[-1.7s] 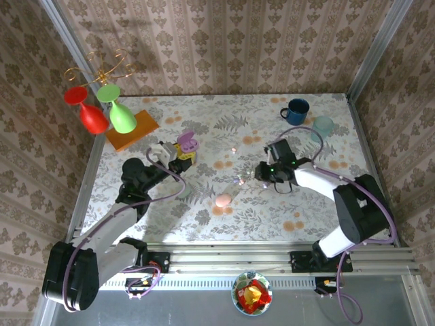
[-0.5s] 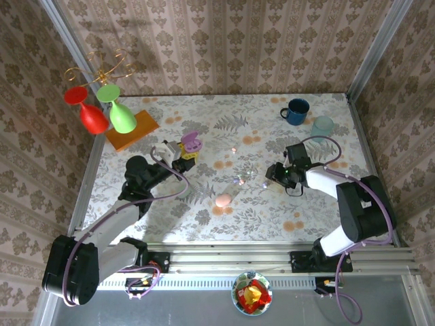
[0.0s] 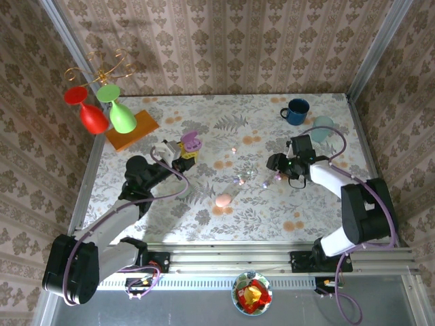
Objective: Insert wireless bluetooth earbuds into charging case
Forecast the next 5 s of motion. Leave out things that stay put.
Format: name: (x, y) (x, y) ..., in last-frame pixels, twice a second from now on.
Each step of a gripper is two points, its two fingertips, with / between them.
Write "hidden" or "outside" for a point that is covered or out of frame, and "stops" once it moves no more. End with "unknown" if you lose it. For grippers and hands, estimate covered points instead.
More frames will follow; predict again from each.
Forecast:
purple earbud charging case: (192, 143) (192, 142) (193, 142) (195, 142) (197, 143) (198, 144) (200, 145) (207, 148) (215, 151) (219, 149) (219, 148)
robot's left gripper: (192, 145)/(196, 150) (192, 144)/(197, 149) (193, 144)/(197, 149) (196, 146)/(201, 151) (196, 146)/(201, 150) (196, 145)/(201, 150) (197, 146)/(202, 151) (207, 153)/(211, 158) (216, 155)/(220, 160) (219, 152)/(223, 158) (219, 152)/(223, 157)
robot's right gripper: (270, 164)/(281, 169) (270, 169)/(282, 174) (270, 174)/(281, 178) (272, 167)/(283, 171) (272, 173)/(279, 175) (273, 176)/(278, 178) (273, 175)/(276, 176) (261, 164)/(265, 164) (238, 150)/(241, 149) (222, 151)/(226, 150) (217, 150)/(220, 149)

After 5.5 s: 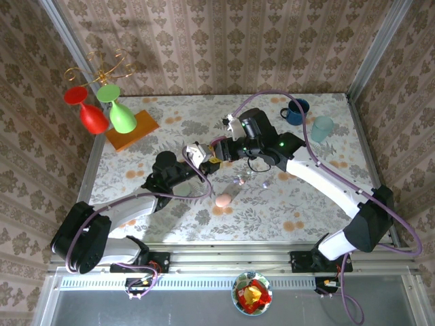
purple earbud charging case: (219, 147) (219, 149) (222, 155) (219, 150) (221, 146) (222, 146) (237, 145) (258, 147) (256, 152) stops
robot's left gripper: (219, 151)/(223, 156) (220, 151)/(223, 157) (221, 157)/(225, 163) (219, 149)/(223, 155) (221, 145)/(225, 151) (222, 145)/(226, 150) (215, 145)/(226, 161) (211, 160)/(223, 181) (214, 180)/(225, 200) (222, 193)/(229, 210) (220, 195)/(225, 204)
robot's right gripper: (215, 150)/(221, 147) (223, 145)/(230, 143) (216, 140)/(222, 139) (230, 138)/(242, 139) (225, 136)/(230, 142) (224, 140)/(226, 143) (241, 139)/(243, 142) (263, 148)/(266, 151) (259, 146)/(265, 152) (267, 142)/(278, 151) (271, 145)/(282, 153)

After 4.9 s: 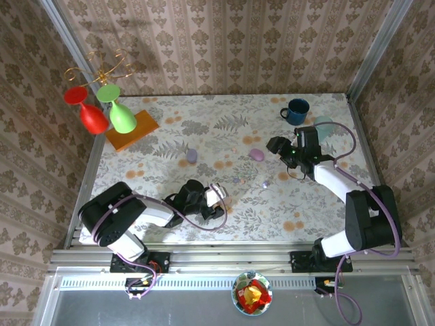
pink earbud charging case: (223, 200) (226, 191) (229, 181) (230, 180) (231, 177) (231, 175) (230, 163) stops
robot's left gripper: (220, 194)/(226, 206) (221, 195)/(225, 202) (226, 178)/(230, 186) (227, 175)/(231, 184) (227, 174)/(231, 182) (227, 168)/(235, 183) (225, 160)/(234, 177) (229, 157)/(236, 172) (230, 156)/(237, 169) stops
robot's right gripper: (270, 144)/(281, 153) (273, 146)/(284, 154) (247, 165)/(256, 170) (233, 171)/(240, 175) (232, 174)/(236, 176) (233, 172)/(235, 174) (235, 161)/(235, 164) stops

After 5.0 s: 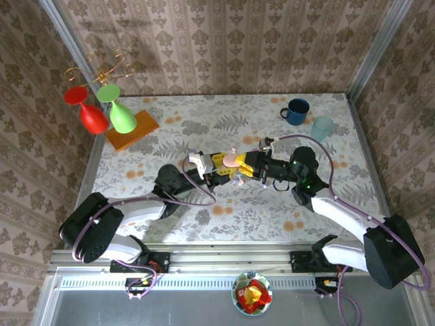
pink earbud charging case: (231, 160) (229, 161) (228, 163) (228, 165) (228, 166) (222, 163) (215, 160) stops
robot's left gripper: (232, 159)/(235, 167) (229, 159)/(232, 167) (227, 161)/(230, 169) (227, 163)/(230, 171) (229, 167)/(231, 175) (220, 162)/(223, 170) (213, 159)/(217, 167) stops
robot's right gripper: (237, 159)/(237, 163) (251, 151)/(256, 156) (242, 169)/(255, 157) (236, 165)/(251, 152) (235, 158)/(252, 147) (249, 156)/(265, 150) (248, 171)/(261, 175) (241, 173)/(249, 176) (239, 178)/(245, 181) (240, 180)/(243, 181) (243, 180)/(247, 181)

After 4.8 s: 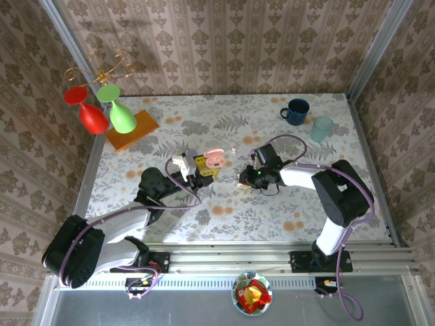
pink earbud charging case: (215, 159) (216, 162) (217, 162) (219, 167) (220, 173) (220, 173) (220, 173) (217, 170) stops
pink earbud: (240, 183) hidden hidden hidden (225, 173) (223, 175) (222, 176) (220, 174) stops
robot's left gripper: (214, 160)/(218, 168) (215, 163)/(219, 170) (216, 163)/(219, 171) (217, 171)/(220, 178) (219, 174)/(221, 182) (219, 174)/(222, 182) (219, 174)/(221, 182) (219, 173)/(221, 181) (214, 170)/(217, 177) stops
robot's right gripper: (241, 181)/(243, 182) (251, 180)/(254, 180) (257, 176)/(261, 175) (245, 165)/(248, 164) (228, 169)/(230, 167) (227, 173)/(229, 171) (226, 174)/(228, 171) (225, 175)/(231, 166) (246, 149)/(257, 146) (233, 147)/(244, 148) (228, 142)/(238, 144)

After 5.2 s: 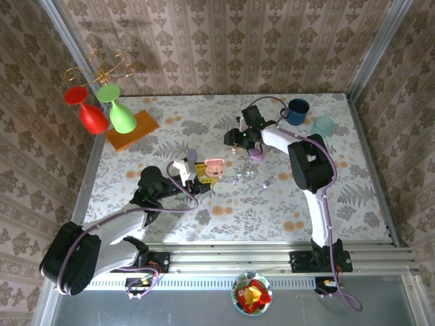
pink earbud charging case: (215, 168) (214, 169) (213, 169) (212, 167) (211, 164) (215, 164) (219, 164) (220, 163) (220, 162) (220, 162) (223, 164)
pink earbud: (218, 172) (217, 172) (217, 173) (215, 170) (215, 167) (218, 167) (221, 166) hidden hidden hidden (226, 167)
pink earbud: (234, 150) (233, 151) (232, 151) (233, 153) hidden hidden hidden hidden hidden (217, 165) (220, 168)
robot's left gripper: (213, 169)/(216, 177) (212, 170)/(216, 178) (212, 170)/(216, 178) (211, 170)/(215, 177) (206, 163)/(211, 170) (212, 166)/(217, 173) (217, 164)/(222, 171) (218, 163)/(223, 170) (218, 162)/(223, 169) (218, 162)/(223, 169) (221, 165)/(225, 172)
robot's right gripper: (227, 141)/(237, 143) (229, 146)/(237, 147) (231, 149)/(236, 149) (233, 149)/(235, 149) (239, 148)/(242, 149) (233, 157)/(236, 156) (221, 158)/(224, 157) (220, 160)/(223, 159) (217, 162)/(223, 160) (222, 159)/(229, 157) (222, 147)/(228, 145)

